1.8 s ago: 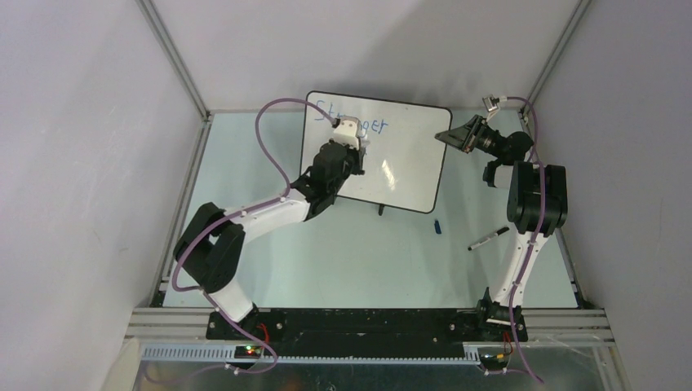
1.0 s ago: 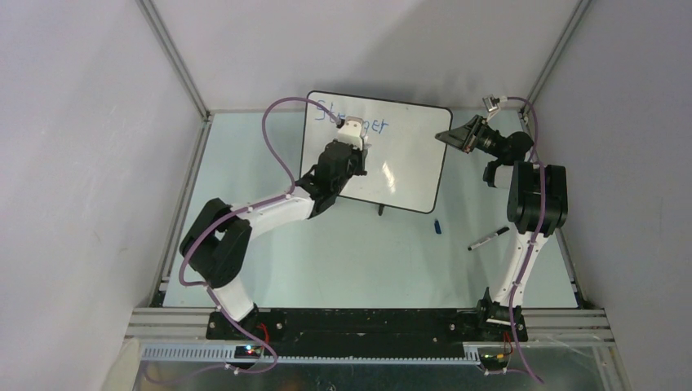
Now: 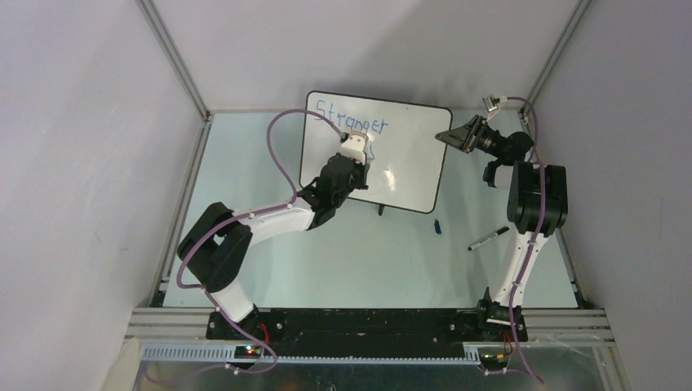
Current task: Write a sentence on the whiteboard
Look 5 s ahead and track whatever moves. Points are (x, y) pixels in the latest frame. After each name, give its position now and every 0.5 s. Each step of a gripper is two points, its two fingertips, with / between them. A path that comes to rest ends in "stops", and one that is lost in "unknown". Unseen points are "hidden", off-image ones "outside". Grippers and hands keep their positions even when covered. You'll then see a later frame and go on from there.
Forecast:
blue marker: (367, 164) (366, 162) (366, 159) (368, 156) (370, 156) (372, 157) (371, 161) (367, 162) (342, 175) (328, 188) (324, 185)
robot's left gripper: (366, 164)/(368, 164) (364, 162)/(366, 163) (365, 154)/(366, 155) (365, 154)/(366, 154) (370, 153)/(371, 153) (370, 155)/(372, 156) (369, 161)/(371, 161) (368, 159)/(369, 159) (351, 162)/(353, 163) (329, 184)/(331, 184) (324, 180)/(326, 180)

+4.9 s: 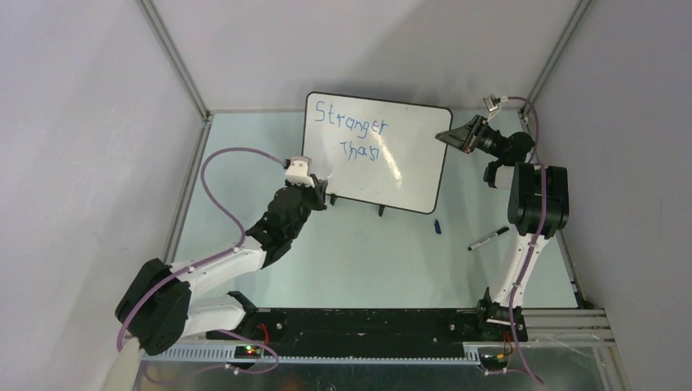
blue marker: (323, 186) (330, 183) (335, 185) (346, 182) (355, 178) (358, 177) (359, 176) (359, 175) (360, 174) (359, 177) (358, 181)
robot's left gripper: (324, 180)/(325, 180) (330, 179)/(332, 180) (336, 181)/(337, 182) (347, 179)/(348, 179) (358, 175)/(359, 176) (360, 176)/(361, 176) (360, 174)/(361, 174) (360, 172)/(362, 173) (361, 172)/(362, 172) (360, 176)/(361, 177) (358, 180)/(359, 180)

